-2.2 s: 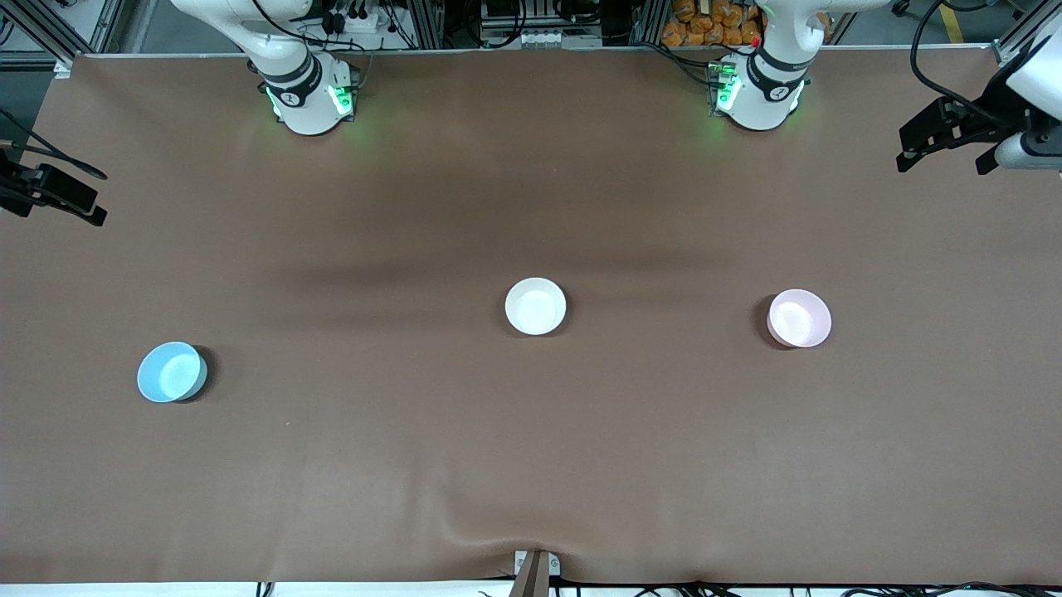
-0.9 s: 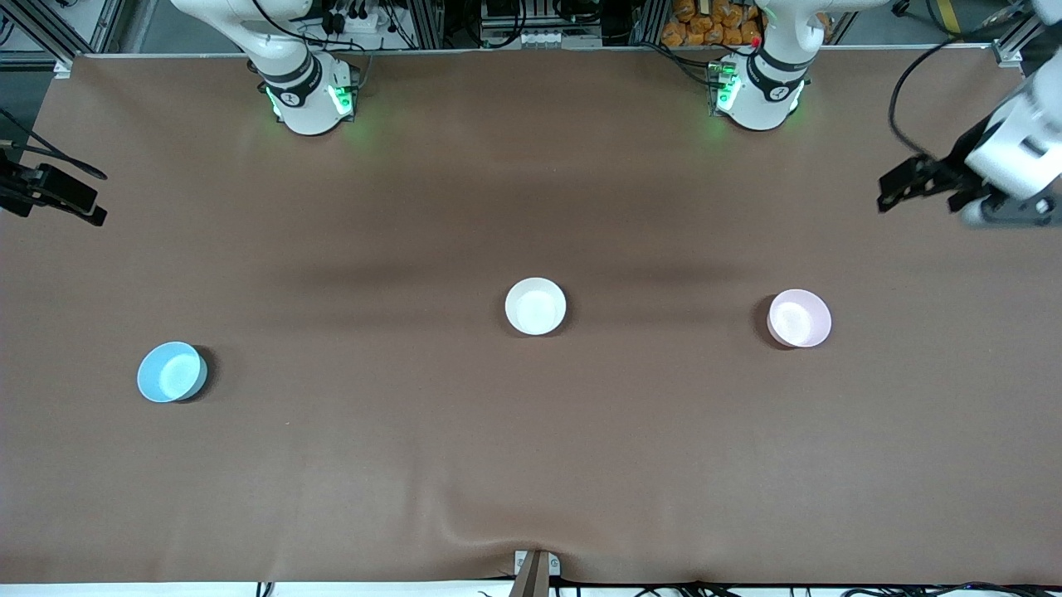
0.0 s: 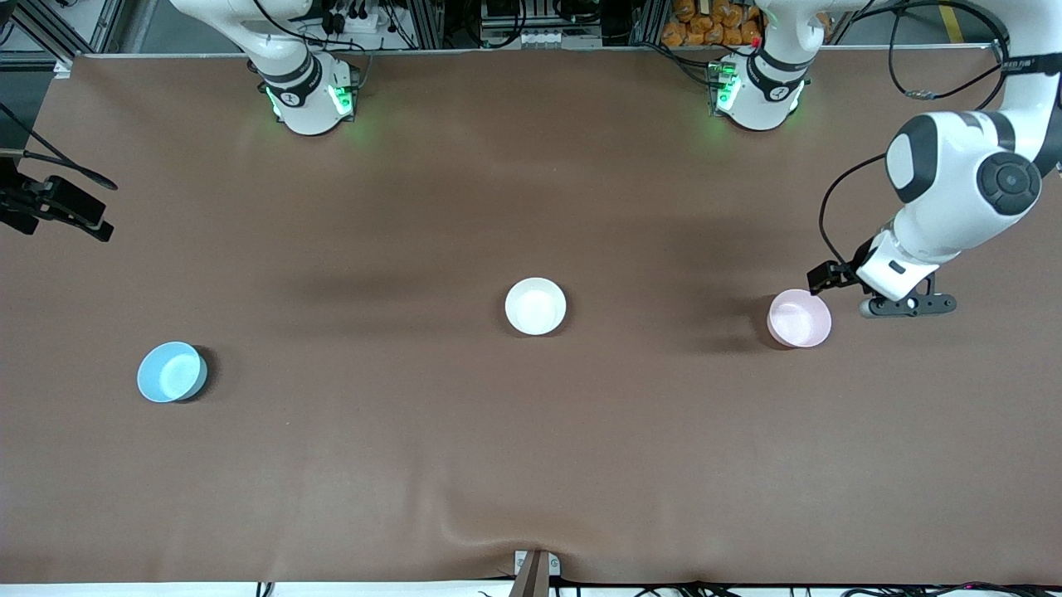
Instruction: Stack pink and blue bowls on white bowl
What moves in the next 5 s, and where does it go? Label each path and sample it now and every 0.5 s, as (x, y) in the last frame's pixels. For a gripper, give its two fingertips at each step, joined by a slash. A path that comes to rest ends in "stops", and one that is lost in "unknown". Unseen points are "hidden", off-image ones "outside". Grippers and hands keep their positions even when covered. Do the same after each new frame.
pink bowl: (800, 318) (800, 318) (800, 318) (800, 318) (800, 318) (804, 323) (795, 312) (773, 295) (699, 283) (625, 270) (559, 259)
robot's left gripper: (814, 291)/(863, 289) (821, 312)/(866, 307) (816, 322)/(858, 316) (816, 326)/(849, 321) (820, 326)/(845, 321) (829, 324)/(831, 323) (830, 321)/(832, 321) (804, 298)/(806, 298) (730, 281)/(732, 281) (657, 266)/(659, 266) (581, 248)/(582, 247)
robot's right gripper: (40, 231)/(109, 238) (38, 233)/(108, 237) (38, 233)/(107, 235) (40, 218)/(104, 222) (48, 217)/(112, 221) (49, 216)/(113, 221) (46, 216)/(110, 221) (22, 213)/(86, 220) (37, 226)/(107, 232) (72, 283)/(136, 289) (111, 307)/(170, 307)

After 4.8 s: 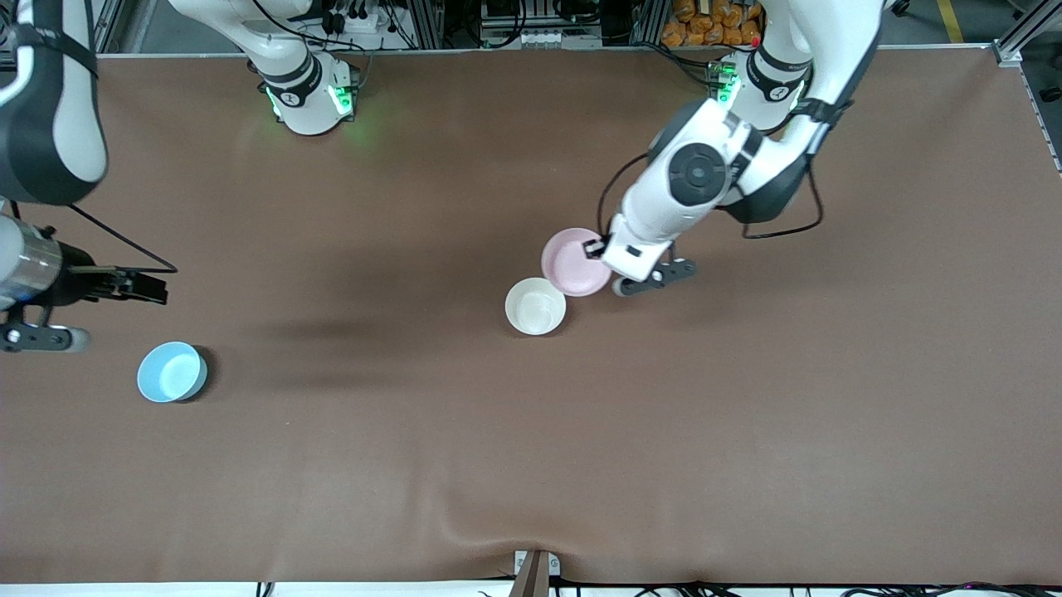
pink bowl: (576, 262) (524, 254) (520, 273) (525, 287) (530, 300) stops
blue bowl: (173, 371) (173, 371) (173, 371) (173, 371) (173, 371) (187, 379) (203, 387) (265, 383) (355, 365) (428, 340) (482, 311)
robot's left gripper: (604, 254)/(606, 253) (549, 242)/(550, 242) (543, 261)/(544, 261) (553, 283)/(554, 282) (553, 289)/(554, 289) (546, 292)/(561, 286) (543, 300)/(584, 281) (586, 296)/(631, 273) (618, 292)/(664, 266) (658, 286)/(705, 259) (706, 277)/(758, 253)
robot's right gripper: (103, 298)/(165, 300) (113, 350)/(166, 343) (152, 385)/(200, 375) (122, 379)/(168, 367) (143, 375)/(179, 365) (155, 381)/(162, 379) (169, 394)/(170, 393) (251, 403)/(252, 402) (336, 388)/(337, 388) (447, 359)/(448, 358) (491, 328)/(491, 327)

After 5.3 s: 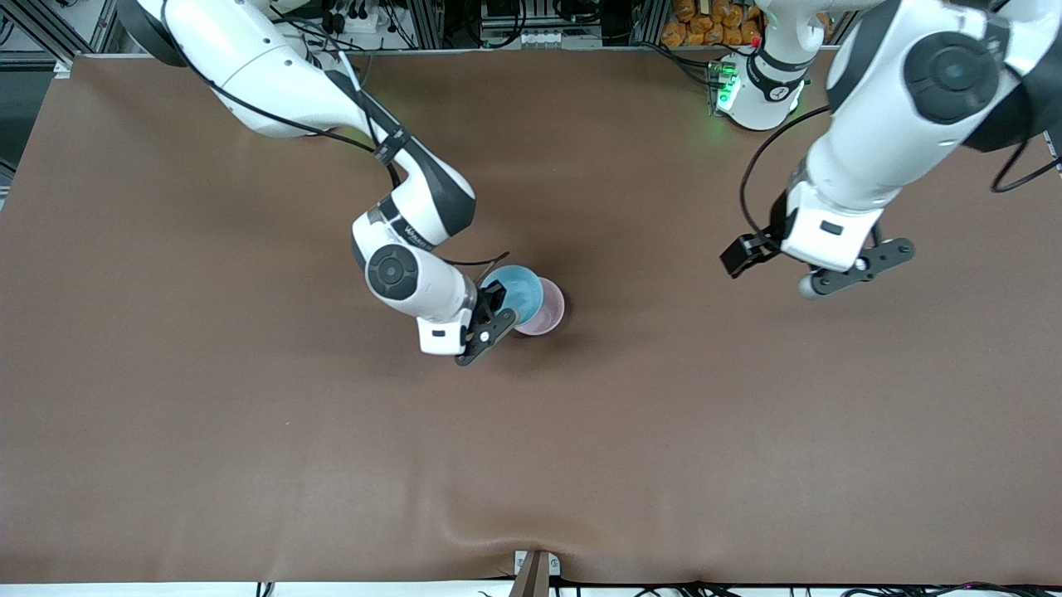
blue bowl: (511, 295) (532, 286) (530, 295) (533, 297) stops
robot's left gripper: (733, 272)/(787, 250) (797, 261)/(856, 243) (845, 247)/(907, 227) (842, 238)/(906, 220) (878, 223)/(948, 213) (894, 210)/(965, 199) (896, 208)/(967, 198) (905, 208)/(974, 197) (905, 207)/(975, 198) (898, 199)/(969, 191) (899, 197)/(970, 189)
robot's right gripper: (495, 319)/(495, 318) (516, 305)/(517, 304) (508, 315)/(508, 315) (511, 315)/(512, 315) (510, 323)/(521, 315) (497, 333)/(533, 308) (396, 391)/(441, 371) (198, 373)/(254, 359) (99, 277)/(166, 269) (74, 235)/(139, 238) (49, 220)/(115, 224)

